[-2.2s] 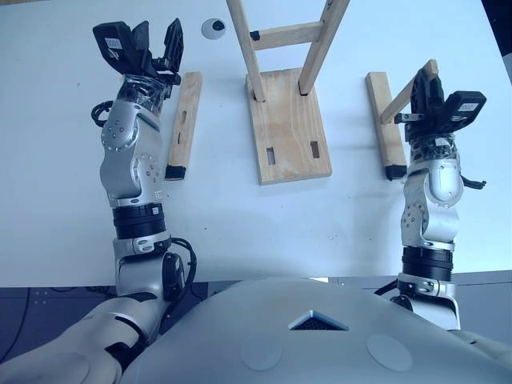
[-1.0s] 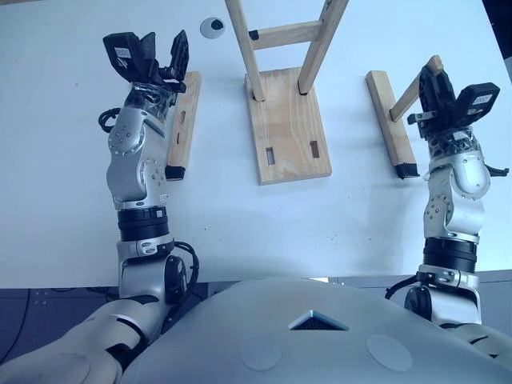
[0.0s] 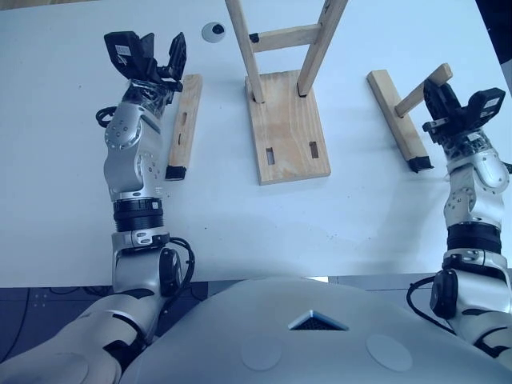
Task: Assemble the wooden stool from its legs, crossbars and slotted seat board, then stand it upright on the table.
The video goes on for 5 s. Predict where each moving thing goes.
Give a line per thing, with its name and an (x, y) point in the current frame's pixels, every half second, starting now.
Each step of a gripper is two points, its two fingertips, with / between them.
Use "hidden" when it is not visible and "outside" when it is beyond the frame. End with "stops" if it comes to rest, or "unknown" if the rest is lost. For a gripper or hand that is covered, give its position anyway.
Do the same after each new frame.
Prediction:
short wooden crossbar: (423, 90) (422, 94) (422, 94) (421, 92) hidden hidden (398, 2) (393, 4) (323, 32) (281, 64) (293, 96)
wooden leg with black tip: (399, 121) (398, 120) (397, 120) (395, 120) (408, 74) (411, 36) (372, 51) (361, 55) (274, 65) (225, 83) (234, 103)
left gripper: (153, 33)/(182, 32) (145, 40)/(174, 37) (147, 47)/(175, 43) (148, 52)/(176, 49) (245, 35)/(268, 40) (342, 15)/(363, 25) (373, 0)/(401, 0) (362, 1)/(389, 3) (284, 42)/(305, 54) (243, 80)/(258, 97) (255, 102)/(265, 125)
right gripper: (426, 79)/(444, 82) (395, 125)/(413, 122) (394, 139)/(416, 130) (396, 148)/(420, 136) (408, 95)/(432, 82) (412, 57)/(436, 40) (384, 96)/(404, 72) (377, 98)/(392, 75) (368, 99)/(382, 80) (367, 103)/(384, 88) (363, 110)/(380, 95)

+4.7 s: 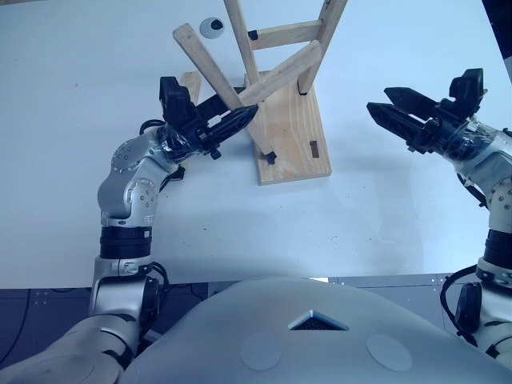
short wooden crossbar: (281, 74) (301, 110) (320, 106) (320, 118) (309, 120) (299, 123) (290, 125) stops
wooden leg with black tip: (226, 91) (239, 110) (261, 94) (265, 110) (253, 113) (240, 115) (230, 117) stops
slotted wooden seat board: (289, 126) (290, 126) (298, 120) (296, 122) (289, 124) (283, 126) (278, 127) stops
H-shaped wooden leg frame: (286, 35) (286, 37) (302, 30) (297, 32) (290, 34) (283, 35) (277, 37) stops
left gripper: (243, 89)/(258, 106) (262, 110)/(269, 138) (281, 102)/(285, 129) (282, 115)/(286, 142) (240, 117)/(251, 136) (197, 119)/(216, 130) (163, 120)/(188, 126) outside outside outside outside
right gripper: (366, 105)/(384, 90) (360, 114)/(377, 98) (350, 119)/(368, 106) (342, 120)/(362, 108) (347, 127)/(368, 117) (352, 135)/(374, 125) (360, 133)/(384, 125) (382, 95)/(407, 91) (403, 56)/(431, 57) outside outside

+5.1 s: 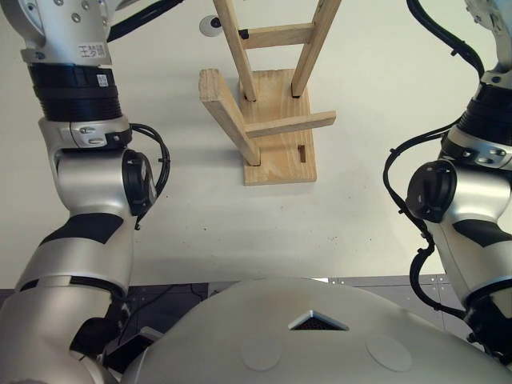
wooden leg with black tip: hidden hidden (296, 26) (349, 64) (349, 70) (355, 84) (368, 106) (364, 109) (357, 100) (350, 101) (346, 104)
H-shaped wooden leg frame: (277, 37) (277, 37) (277, 37) (277, 37) (277, 37) (273, 38) (266, 39) stops
left gripper: outside outside outside (223, 103)/(235, 144) (254, 111)/(262, 146) (255, 115)/(261, 142) (251, 119)/(256, 146) (252, 119)/(256, 146) (254, 119)/(257, 146) (255, 122)/(257, 150) (235, 107)/(243, 141)
right gripper: outside outside outside (333, 55)/(340, 43) (323, 81)/(330, 69) (327, 96)/(333, 82) (339, 117)/(344, 99) (332, 134)/(332, 108) (326, 132)/(322, 105) (320, 133)/(316, 106) (316, 135)/(313, 107)

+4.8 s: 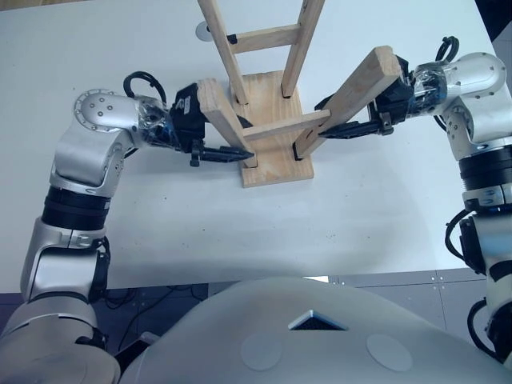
short wooden crossbar: (286, 125) (281, 124) (278, 123) (277, 122) (276, 112) (274, 103) (267, 99) (258, 100) (255, 112) (268, 115) (316, 106)
wooden leg with black tip: (226, 122) (222, 122) (219, 121) (217, 119) (218, 107) (219, 94) (218, 91) (205, 90) (198, 91) (210, 97) (268, 103)
wooden leg with black tip: (348, 104) (342, 103) (338, 102) (337, 102) (336, 96) (334, 91) (319, 85) (312, 86) (311, 101) (327, 103) (372, 83)
slotted wooden seat board: (271, 129) (268, 125) (266, 122) (265, 121) (268, 114) (271, 106) (269, 103) (263, 104) (261, 112) (269, 114) (287, 111)
H-shaped wooden leg frame: (265, 39) (260, 35) (257, 31) (256, 29) (265, 22) (274, 14) (270, 12) (267, 10) (271, 20) (276, 21) (282, 20)
left gripper: (253, 126)/(255, 155) (207, 80)/(224, 120) (207, 70)/(227, 111) (276, 114)/(283, 140) (280, 107)/(286, 130) (284, 99)/(289, 119) (279, 98)/(283, 118) (287, 93)/(294, 115) (262, 11)/(278, 14) (235, 67)/(235, 82) (257, 126)/(259, 146)
right gripper: (318, 135)/(314, 107) (313, 134)/(310, 106) (309, 132)/(307, 105) (308, 131)/(306, 104) (307, 125)/(307, 99) (306, 119)/(308, 94) (294, 114)/(297, 90) (288, 119)/(293, 95) (286, 140)/(289, 111) (287, 173)/(292, 143) (288, 162)/(305, 136)

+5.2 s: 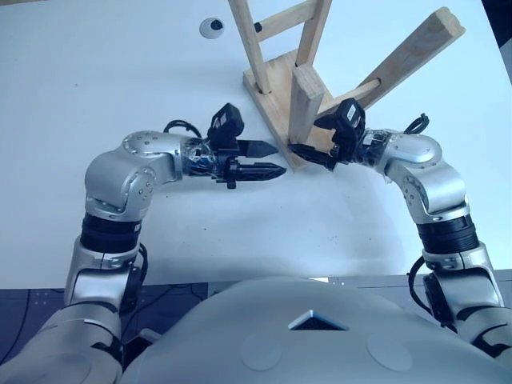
short wooden crossbar: (346, 99) (333, 95) (335, 99) (337, 103) (333, 102) (319, 97) (305, 91) (304, 90) (306, 90) (313, 69) (327, 14)
wooden leg with black tip: (304, 106) (290, 98) (314, 115) (338, 132) (346, 129) (331, 96) (316, 63) (315, 55) (319, 53) (319, 39) (315, 8)
wooden leg with black tip: (398, 69) (387, 65) (374, 61) (361, 58) (344, 64) (323, 83) (301, 102) (299, 106) (302, 107) (314, 89) (338, 40)
slotted wooden seat board: (297, 109) (292, 105) (286, 121) (280, 137) (276, 148) (276, 152) (276, 155) (275, 155) (274, 153) (274, 152) hidden
H-shaped wooden leg frame: (285, 19) (279, 14) (256, 44) (234, 74) (216, 90) (206, 86) (196, 81) (197, 76) (200, 71) (210, 59) (232, 36)
left gripper: (278, 150)/(286, 170) (200, 70)/(217, 81) (210, 98)/(224, 110) (221, 126)/(231, 139) (220, 141)/(228, 153) (200, 137)/(208, 145) (181, 134)/(189, 136) (192, 138)/(200, 147) (210, 145)/(218, 162) (221, 149)/(229, 171) outside
right gripper: (288, 146)/(314, 122) (281, 139)/(297, 126) (295, 151)/(308, 138) (309, 163)/(319, 150) (323, 164)/(331, 151) (340, 151)/(344, 138) (356, 137)/(357, 124) (345, 144)/(349, 128) (326, 155)/(336, 136) (315, 162)/(328, 141) outside

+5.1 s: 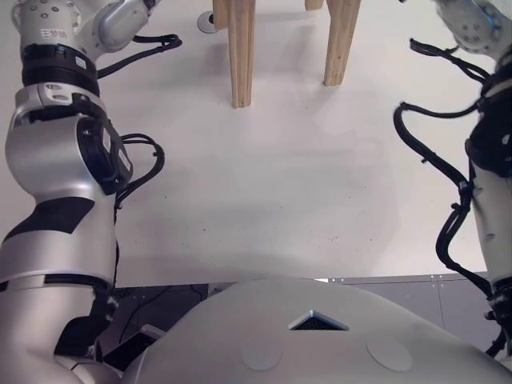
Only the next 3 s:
left gripper: outside (108, 0)/(126, 0) (141, 35)/(167, 29) (170, 71)/(200, 61) (168, 80)/(198, 71) (118, 42)/(155, 36) (101, 11)/(140, 10)
right gripper: outside (441, 0)/(453, 5) (404, 35)/(426, 44) (380, 52)/(412, 62) (381, 51)/(416, 60) (375, 78)/(408, 89) (362, 66)/(394, 79)

